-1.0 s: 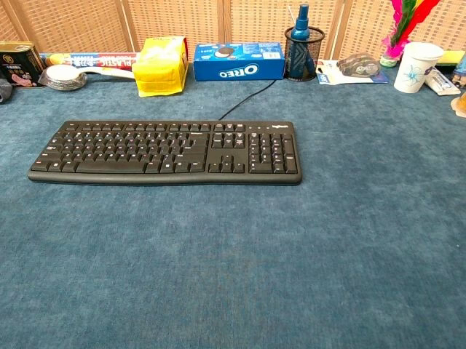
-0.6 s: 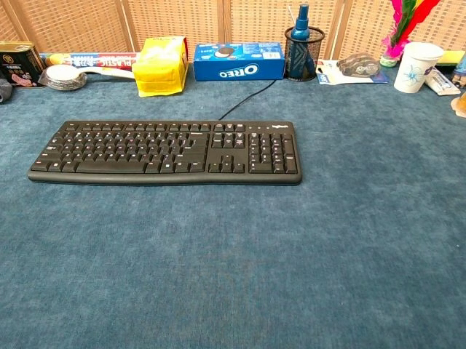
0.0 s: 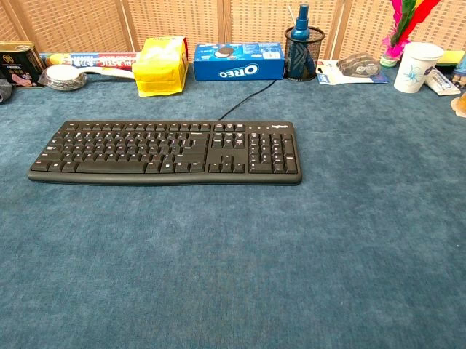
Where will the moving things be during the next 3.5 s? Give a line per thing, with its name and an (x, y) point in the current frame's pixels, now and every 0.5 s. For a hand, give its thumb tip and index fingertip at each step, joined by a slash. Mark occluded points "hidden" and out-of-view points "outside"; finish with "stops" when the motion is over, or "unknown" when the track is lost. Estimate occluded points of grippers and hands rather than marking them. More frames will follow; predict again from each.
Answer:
five-fingered robot hand: outside outside (42, 106)/(25, 129) (66, 109)/(48, 133) (75, 114)/(55, 136) (60, 97)/(44, 122) (38, 71)/(27, 101) outside

